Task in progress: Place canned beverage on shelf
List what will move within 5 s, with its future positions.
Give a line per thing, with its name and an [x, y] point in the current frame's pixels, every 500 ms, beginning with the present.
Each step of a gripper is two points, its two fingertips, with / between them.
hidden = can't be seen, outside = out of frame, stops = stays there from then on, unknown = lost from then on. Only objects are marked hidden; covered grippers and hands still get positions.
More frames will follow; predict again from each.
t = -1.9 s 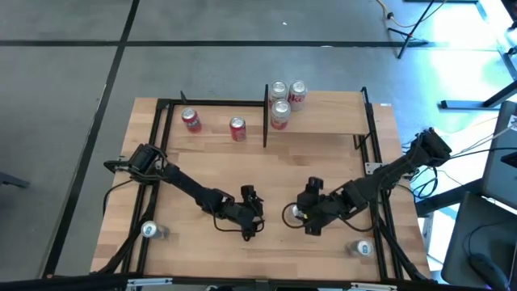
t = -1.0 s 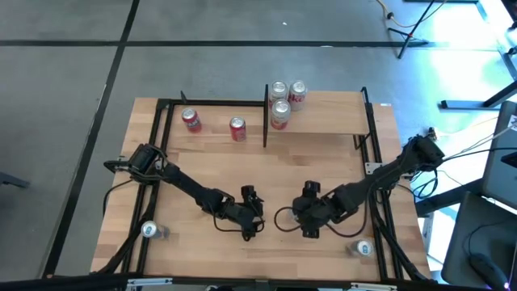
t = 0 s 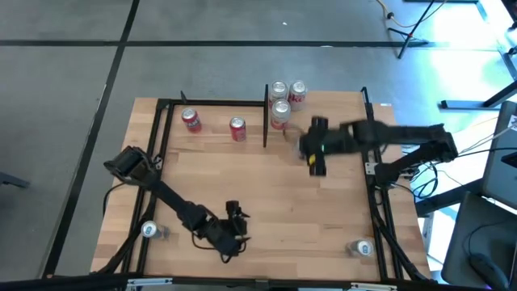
silver and red soda can: [303, 149] [301, 135] [298, 120] [296, 114] stops
robot's left gripper: [250, 218]/[251, 237] [247, 216]/[248, 235] [250, 209]/[252, 228] [251, 205]/[254, 224] [255, 205]/[256, 224] [245, 198]/[248, 218] [193, 207]/[201, 227] [157, 211]/[171, 224] [143, 218]/[158, 231] [144, 219]/[159, 231] [150, 224]/[163, 237]
robot's right gripper: [301, 158]/[301, 142] [304, 121]/[306, 107] [297, 119]/[298, 106] [302, 117]/[304, 100] [306, 134]/[307, 118] [294, 193]/[287, 175] [290, 204]/[282, 187] [284, 198]/[278, 180] stops

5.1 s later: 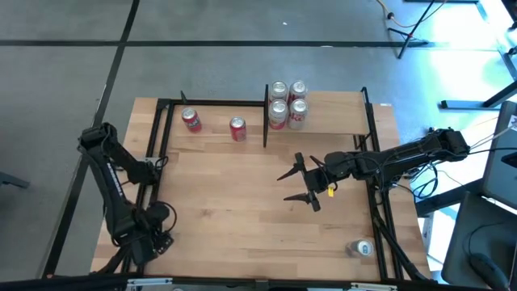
robot's left gripper: [149, 224]/[163, 237] [151, 226]/[162, 238] [171, 224]/[176, 233] [207, 205]/[210, 215] [243, 200]/[243, 212] [246, 199]/[246, 210] [250, 202]/[249, 213] [247, 203]/[246, 214] [248, 201]/[248, 215] [250, 200]/[248, 216] [238, 197]/[236, 215]
robot's right gripper: [283, 199]/[277, 181] [283, 199]/[277, 181] [284, 204]/[277, 187] [292, 216]/[287, 199] [296, 224]/[292, 206] [296, 223]/[294, 206] [294, 224]/[292, 206] [294, 224]/[291, 207] [294, 224]/[291, 207] [294, 224]/[291, 207] [291, 221]/[289, 203]

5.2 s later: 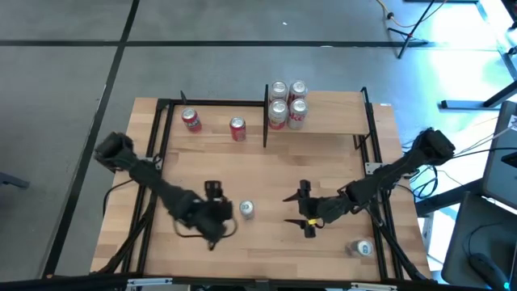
slim teal can: [247, 209] [247, 209] [247, 209] [246, 210] [248, 210] [276, 187] [316, 143] [322, 117] [319, 104] [316, 102] [314, 101]
robot's right gripper: [284, 219]/[283, 202] [259, 218]/[258, 200] [246, 216]/[245, 199] [244, 217]/[243, 200] [244, 214]/[243, 203] [269, 195]/[268, 183] [318, 151]/[319, 138] [320, 114]/[322, 103] [317, 97]/[319, 87] [312, 96]/[314, 87] [317, 95]/[322, 80]

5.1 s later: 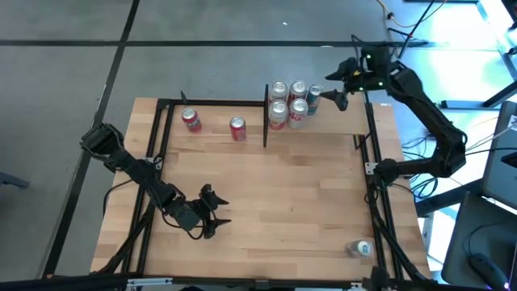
slim teal and silver can: [359, 248] [359, 248] [359, 248] [359, 248] [359, 248] [359, 248] [359, 248] [353, 247] [333, 246] hidden hidden
robot's left gripper: [229, 204]/[231, 220] [234, 204]/[236, 220] [255, 229]/[255, 246] [264, 249]/[264, 267] stops
robot's right gripper: [320, 94]/[325, 79] [311, 129]/[313, 111] [324, 178]/[325, 158] [352, 225]/[354, 205] [365, 247]/[370, 228] [361, 254]/[366, 235] [358, 257]/[362, 238] [357, 253]/[357, 241] [334, 258]/[330, 245] [325, 247]/[319, 235] [326, 249]/[319, 232]

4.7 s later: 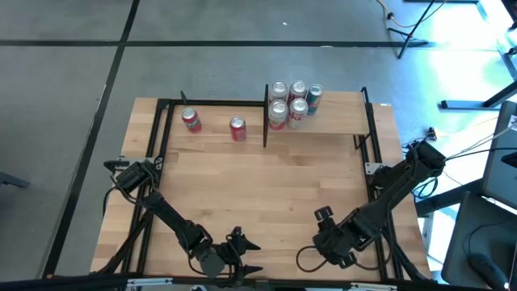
robot's right gripper: [325, 246]/[320, 235] [328, 252]/[320, 228] [326, 252]/[327, 230] [325, 246]/[328, 225] [327, 242]/[328, 230] [325, 249]/[320, 237] [324, 249]/[318, 230] [342, 250]/[338, 226] [334, 246]/[334, 223] [326, 247]/[325, 225] [327, 248]/[326, 225]

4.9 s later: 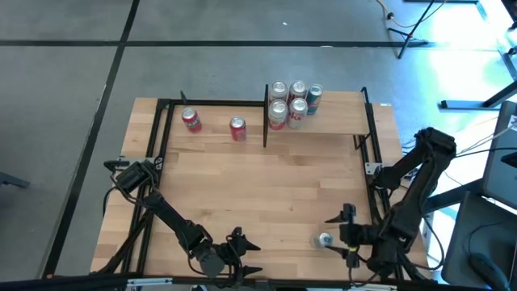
slim teal and silver can: [322, 240] [322, 235] [323, 230] [323, 216] [320, 165] [320, 132] [317, 122] [315, 116] stops
robot's left gripper: [261, 250]/[262, 268] [261, 250]/[262, 268] [261, 250]/[262, 268] [260, 251]/[261, 269] [266, 250]/[265, 268] [260, 243]/[256, 262] [260, 232]/[255, 250] [258, 229]/[253, 246] [258, 230]/[253, 247] [257, 225]/[252, 242] [235, 161]/[240, 177]
robot's right gripper: [326, 246]/[326, 224] [325, 252]/[324, 230] [320, 246]/[320, 229] [320, 224]/[320, 211] [317, 170]/[318, 158] [314, 135]/[317, 123] [311, 120]/[313, 110] [310, 117]/[314, 105] [316, 114]/[322, 97] [306, 145]/[303, 125] [295, 190]/[292, 168]

